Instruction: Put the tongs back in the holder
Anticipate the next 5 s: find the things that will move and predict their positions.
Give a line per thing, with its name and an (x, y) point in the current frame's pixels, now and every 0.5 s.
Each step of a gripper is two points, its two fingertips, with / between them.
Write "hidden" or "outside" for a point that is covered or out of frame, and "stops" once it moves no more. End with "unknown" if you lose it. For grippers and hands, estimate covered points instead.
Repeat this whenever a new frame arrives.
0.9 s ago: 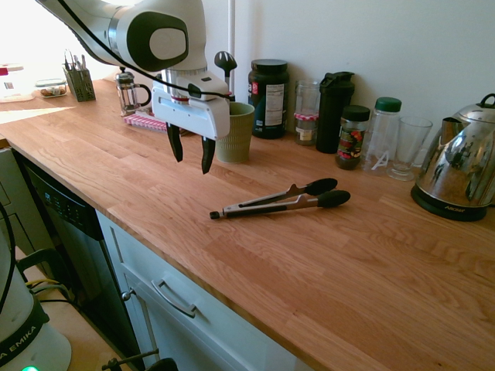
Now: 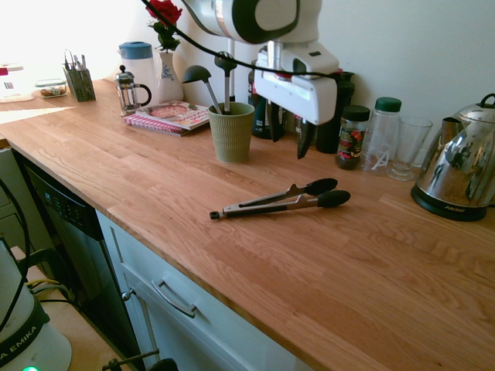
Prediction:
metal tongs with black tips: (288, 200) (287, 200) (286, 199) (285, 198) (285, 198) (293, 171) (281, 90) (245, 36) (243, 51) (252, 85) (249, 89)
gripper: (300, 154)/(277, 138) (306, 187)/(286, 169) (301, 190)/(281, 173) (299, 189)/(285, 176) (298, 189)/(292, 184) (298, 162)/(298, 162) (289, 75)/(289, 75) outside (244, 27)/(244, 27) (252, 68)/(252, 68) (239, 76)/(239, 76)

